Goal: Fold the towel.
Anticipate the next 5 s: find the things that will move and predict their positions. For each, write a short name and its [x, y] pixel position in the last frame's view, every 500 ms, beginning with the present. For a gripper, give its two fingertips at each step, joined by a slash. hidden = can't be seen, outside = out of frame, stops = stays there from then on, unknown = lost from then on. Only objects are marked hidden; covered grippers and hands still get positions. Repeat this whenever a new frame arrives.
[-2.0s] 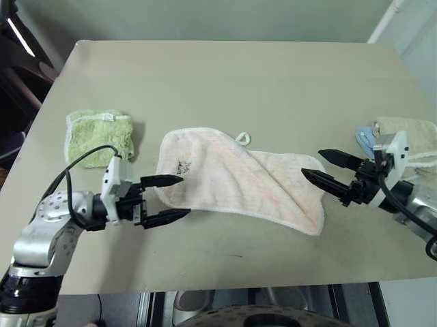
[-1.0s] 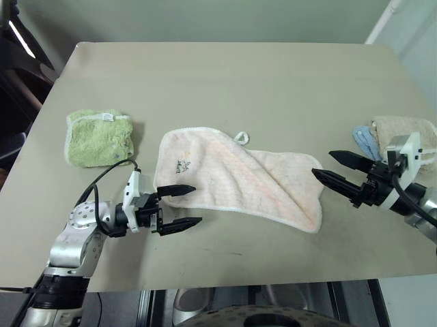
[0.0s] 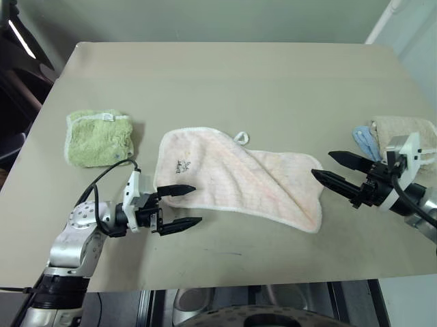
pale pink towel: [240, 179] [240, 179] [240, 179] [240, 179] [236, 179] [238, 178] [239, 178] [238, 178] [238, 178] [243, 177] [249, 173]
left gripper: [196, 189]/[202, 219] [240, 150]/[253, 187] [238, 160]/[250, 196] [236, 163]/[248, 198] [238, 160]/[249, 197] [235, 163]/[247, 199] [234, 165]/[246, 200] [234, 164]/[246, 200] [232, 163]/[245, 198] [226, 158]/[240, 191] [208, 128]/[226, 158]
right gripper: [328, 153]/[311, 170] [316, 150]/[299, 164] [316, 142]/[301, 150] [318, 155]/[306, 161] [304, 160]/[290, 166] [303, 155]/[292, 158] [299, 156]/[289, 161] [300, 158]/[288, 167] [300, 157]/[286, 168] [293, 151]/[287, 155] [292, 138]/[290, 140]

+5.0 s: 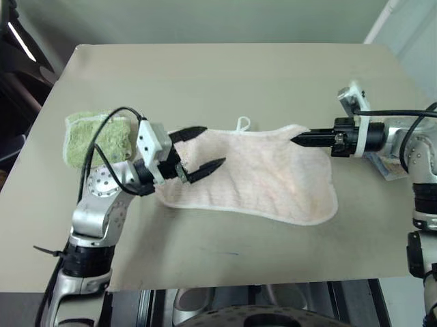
pale pink towel: [249, 173] [248, 173] [250, 173] [252, 173] [252, 172] [253, 170] [254, 164] [262, 101] [254, 67] [239, 104] [238, 144]
left gripper: [208, 128]/[226, 158] [181, 110]/[201, 133] [161, 113]/[176, 134] [157, 124]/[171, 142] [167, 133]/[176, 144] [172, 130]/[174, 132] [172, 112]/[173, 114] [161, 56]/[162, 59] [138, 33]/[139, 36] [124, 66]/[125, 68] [123, 111]/[124, 113]
right gripper: [292, 138]/[290, 140] [294, 138]/[292, 140] [294, 141]/[292, 143] [294, 142]/[291, 144] [293, 141]/[290, 143] [296, 137]/[293, 139] [303, 130]/[300, 132] [346, 64]/[344, 66] [358, 25]/[356, 27] [343, 86]/[340, 88] [336, 132]/[333, 134]

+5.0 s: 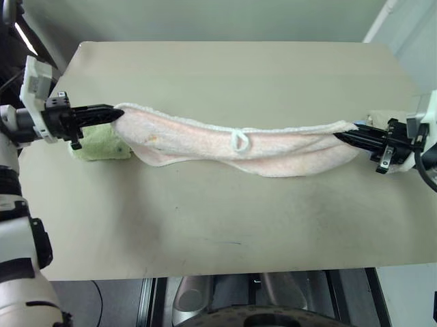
pale pink towel: [238, 144] [230, 137] [208, 143] [224, 153] [226, 155] [227, 156] [228, 158] [229, 159] [229, 158] [231, 138] [257, 73]
left gripper: [123, 111]/[124, 113] [116, 87]/[117, 89] [137, 95]/[138, 97] [152, 106]/[153, 108] [154, 106]/[156, 108] [156, 112]/[157, 114] [156, 114]/[157, 116] [156, 117]/[157, 119] [156, 118]/[157, 120] [145, 89]/[146, 91] [137, 46]/[139, 48]
right gripper: [336, 132]/[333, 134] [338, 130]/[335, 132] [299, 175]/[296, 178] [274, 180]/[274, 198] [283, 181]/[281, 200] [290, 179]/[290, 196] [288, 188]/[288, 201] [288, 198]/[287, 204] [289, 197]/[288, 201] [327, 120]/[325, 123] [386, 31]/[385, 34]

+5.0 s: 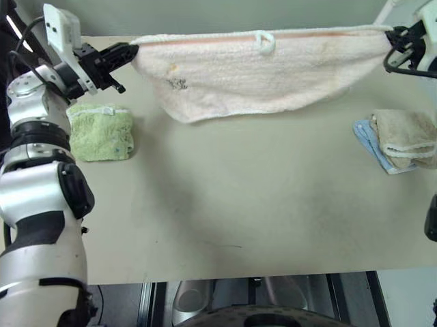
pale pink towel: [257, 73] [242, 57] [229, 121] [231, 160] [232, 192] [229, 189] [231, 185] [232, 183] [232, 183] [233, 184] [234, 186]
left gripper: [137, 46]/[139, 48] [123, 10]/[124, 13] [124, 82]/[126, 84] [115, 140]/[116, 142] [120, 202]/[122, 204] [118, 196]/[120, 198] [128, 172]/[130, 174] [141, 168]/[143, 170] [137, 163]/[141, 170] [152, 155]/[156, 168] [166, 146]/[171, 167]
right gripper: [386, 31]/[385, 34] [367, 16]/[365, 19] [335, 117]/[333, 119] [343, 155]/[340, 157] [344, 198]/[342, 201] [343, 189]/[340, 191] [335, 174]/[333, 176] [328, 162]/[326, 164] [327, 164]/[325, 166] [327, 164]/[326, 168] [326, 164]/[327, 170]

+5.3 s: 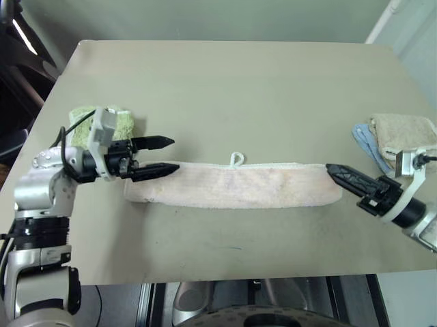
pale pink towel: [234, 187] [234, 187] [234, 187] [234, 187] [234, 187] [232, 187] [229, 187] [230, 189] [242, 188] [251, 187] [253, 188]
left gripper: [175, 141]/[180, 166] [186, 161]/[189, 192] [189, 173]/[190, 206] [194, 172]/[195, 205] [197, 174]/[196, 208] [199, 172]/[198, 206] [201, 170]/[200, 205] [197, 166]/[197, 200] [197, 165]/[197, 199] [199, 165]/[199, 199] [203, 164]/[202, 198]
right gripper: [326, 164]/[327, 171] [320, 190]/[321, 190] [322, 201]/[321, 199] [330, 210]/[328, 206] [342, 219]/[336, 211] [336, 207]/[328, 194] [330, 196]/[320, 176] [322, 199]/[315, 185] [330, 196]/[326, 189] [333, 194]/[330, 190] [323, 194]/[321, 192]

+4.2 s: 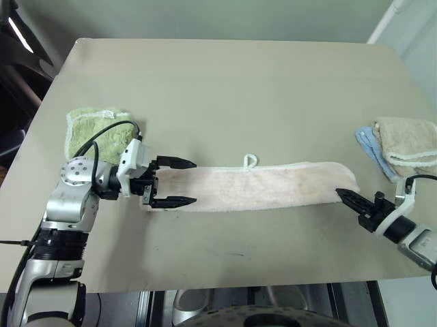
pale pink towel: [249, 187] [251, 188] [254, 189] [237, 189] [233, 189] stops
left gripper: [197, 166]/[197, 200] [201, 165]/[200, 198] [204, 164]/[203, 197] [206, 165]/[204, 198] [206, 164]/[204, 198] [209, 161]/[208, 192] [229, 149]/[229, 171] [254, 162]/[254, 170] [266, 191]/[266, 193] [257, 200]/[257, 202] [240, 169]/[241, 181]
right gripper: [339, 193]/[335, 189] [329, 194]/[327, 191] [319, 194]/[318, 192] [284, 198]/[282, 198] [263, 199]/[261, 199] [260, 194]/[257, 195] [269, 174]/[263, 179] [275, 159]/[271, 163] [273, 166]/[272, 168] [272, 176]/[271, 178] [271, 169]/[269, 171]

